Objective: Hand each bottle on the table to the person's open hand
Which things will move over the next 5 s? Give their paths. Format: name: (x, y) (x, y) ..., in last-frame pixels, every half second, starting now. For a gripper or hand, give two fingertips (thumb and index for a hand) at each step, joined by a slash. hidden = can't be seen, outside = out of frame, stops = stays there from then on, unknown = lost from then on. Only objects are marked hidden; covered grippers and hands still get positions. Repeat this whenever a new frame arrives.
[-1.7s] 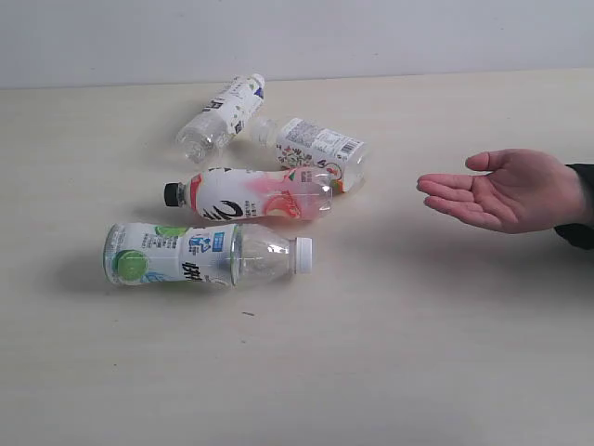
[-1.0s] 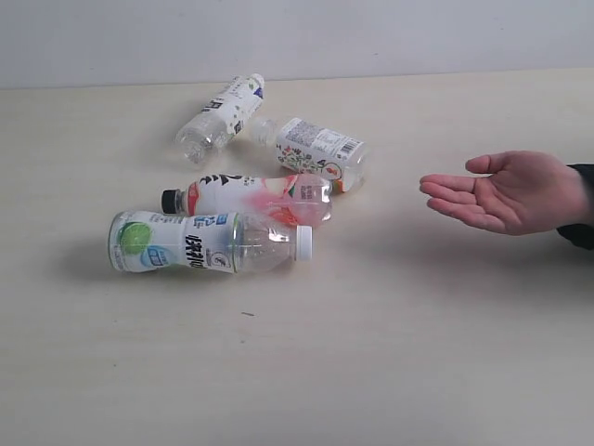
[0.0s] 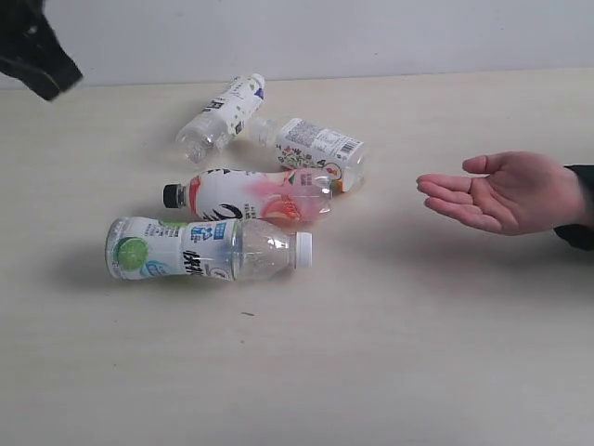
lime-label bottle with white cap: (205, 249) (206, 245) (207, 242) (206, 246) (207, 243) (214, 277) (215, 278) (314, 224) (454, 166) (499, 166) (506, 187)
person's hand: (463, 165)/(417, 180) (463, 165)/(417, 181) (463, 165)/(417, 181) (462, 164)/(417, 181) (462, 164)/(418, 181) (462, 165)/(418, 183) (461, 166)/(417, 183) (461, 165)/(417, 183) (462, 168)/(418, 186) (466, 176)/(424, 197) (473, 182)/(432, 208)
robot's left gripper: (73, 86)/(73, 86) (213, 136)/(205, 199) (224, 188)/(210, 256) (220, 218)/(207, 285) (227, 235)/(217, 301) (222, 277)/(213, 340) (218, 288)/(211, 335) (295, 234)/(344, 268) (505, 154)/(585, 115) (497, 208)/(555, 175) (523, 221)/(581, 189)

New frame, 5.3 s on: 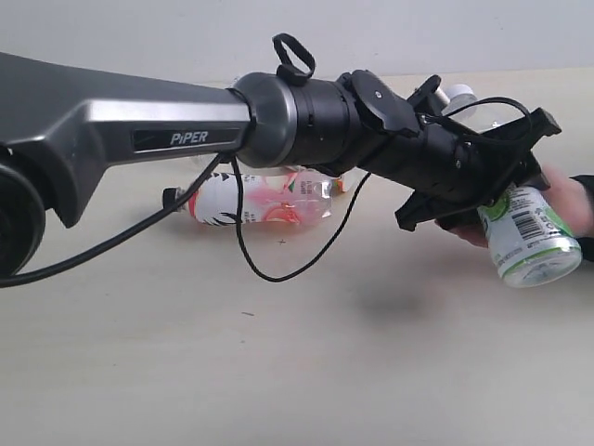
lime-label bottle with white cap: (506, 192) (506, 194) (511, 191) (517, 184) (535, 151) (587, 79) hidden hidden hidden hidden hidden
person's hand: (476, 184)/(435, 212) (476, 184)/(435, 212) (485, 178)/(436, 210) (495, 169)/(442, 198) (523, 140)/(487, 146) (589, 107)/(566, 107) outside outside outside outside outside
robot's left gripper: (518, 227)/(576, 198) (517, 228)/(577, 200) (506, 232)/(590, 196) (505, 219)/(592, 187) (493, 162)/(586, 138) (508, 94)/(510, 93) (430, 54)/(430, 54) (317, 60)/(317, 60) (269, 78)/(270, 78) (215, 132)/(216, 133) (177, 121)/(177, 121)

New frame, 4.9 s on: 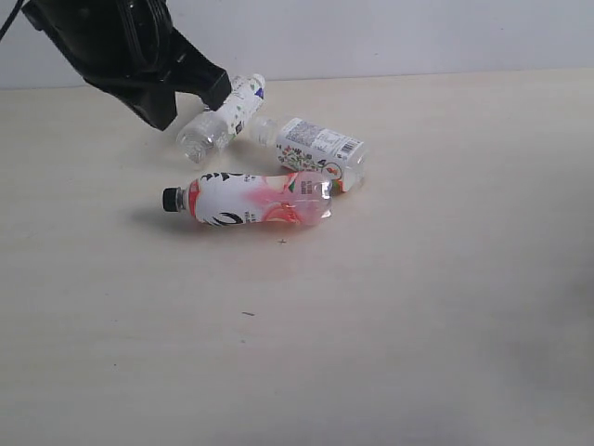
person's hand: outside (540, 111)/(525, 102) (514, 122)/(483, 124) (488, 133)/(441, 146) (474, 141)/(422, 158) (474, 143)/(423, 161) (474, 144)/(423, 162) (474, 145)/(423, 164) stops
robot's left gripper: (182, 118)/(182, 118) (161, 140)/(161, 141) (139, 155)/(140, 156) (143, 156)/(143, 157) (145, 161)/(146, 162) (172, 155)/(173, 155) (204, 135)/(205, 136) (229, 170)/(229, 171) (261, 160)/(260, 172) (276, 147)/(279, 215) (274, 174)/(275, 238)

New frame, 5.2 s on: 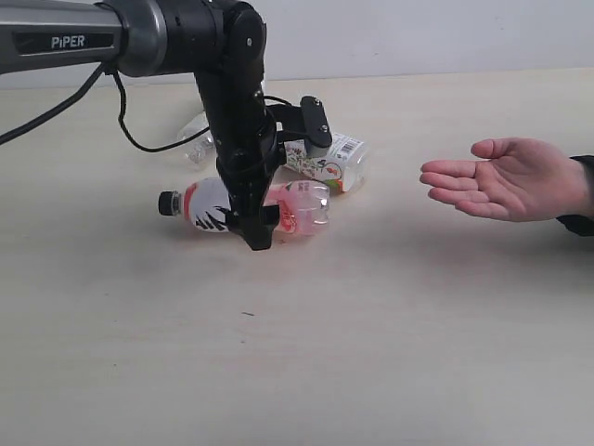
pink and white bottle with black cap: (250, 206) (247, 219) (245, 219) (241, 208) (238, 188) (260, 191) (306, 195) (376, 169) (471, 103) (525, 59) (518, 114)
person's hand: (471, 150)/(421, 168) (471, 151)/(421, 170) (471, 151)/(421, 169) (471, 151)/(421, 171) (470, 153)/(421, 172) (470, 153)/(420, 173) (469, 154)/(421, 173) (469, 155)/(422, 175) (471, 157)/(423, 177) (472, 159)/(425, 180) (479, 164)/(431, 187)
robot's left gripper: (273, 186)/(273, 249) (276, 186)/(277, 249) (275, 211)/(275, 247) (270, 209)/(271, 242) (259, 184)/(266, 218) (298, 191)/(304, 230) (309, 198)/(322, 239) (387, 152)/(431, 186) (486, 102)/(560, 104) (539, 51)/outside (521, 139)/(585, 116)

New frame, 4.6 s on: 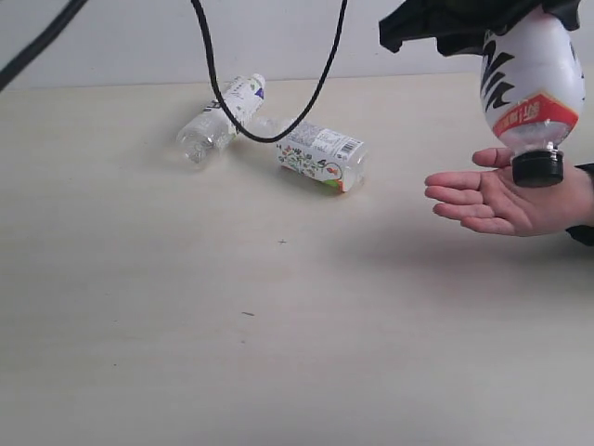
pink and white bottle with black cap: (529, 54) (515, 130) (510, 167) (514, 168) (525, 166) hidden hidden hidden hidden hidden hidden
person's hand: (472, 159)/(425, 181) (480, 165)/(433, 188) (486, 170)/(440, 193) (480, 174)/(430, 204) (479, 174)/(434, 208) outside outside outside outside (454, 162)/(406, 173) (462, 156)/(415, 168)
robot's left gripper: (536, 59)/outside (518, 158)/(579, 136) (520, 193)/(574, 170) (505, 196)/outside (499, 185)/(591, 159) (474, 137)/(573, 127) (356, 90)/(425, 121) (363, 100)/(363, 101) (360, 127)/(360, 127) (311, 116)/(312, 116) (313, 116)/(313, 116)

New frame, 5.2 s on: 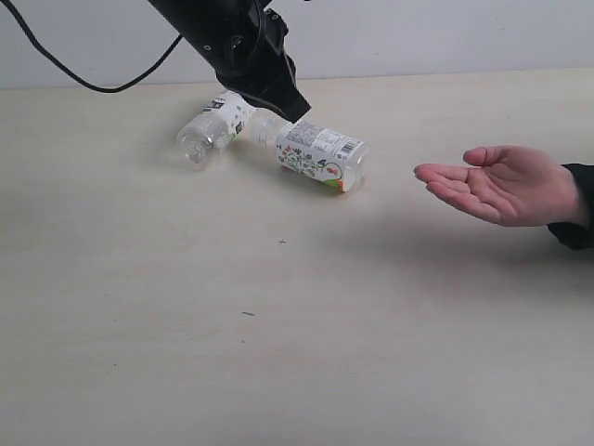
person's hand: (464, 157)/(415, 169) (466, 159)/(417, 173) (463, 163)/(415, 177) (464, 165)/(417, 180) (463, 167)/(416, 182) (462, 167)/(415, 183) stops
robot's left gripper: (313, 116)/(313, 116) (296, 107)/(296, 107) (234, 79)/(234, 79) (232, 74)/(232, 74) (238, 60)/(238, 60) (232, 40)/(233, 40) (227, 41)/(227, 42) (218, 50)/(239, 57) (206, 63)/(266, 85) (211, 87)/(267, 109) (212, 98)/(267, 121)

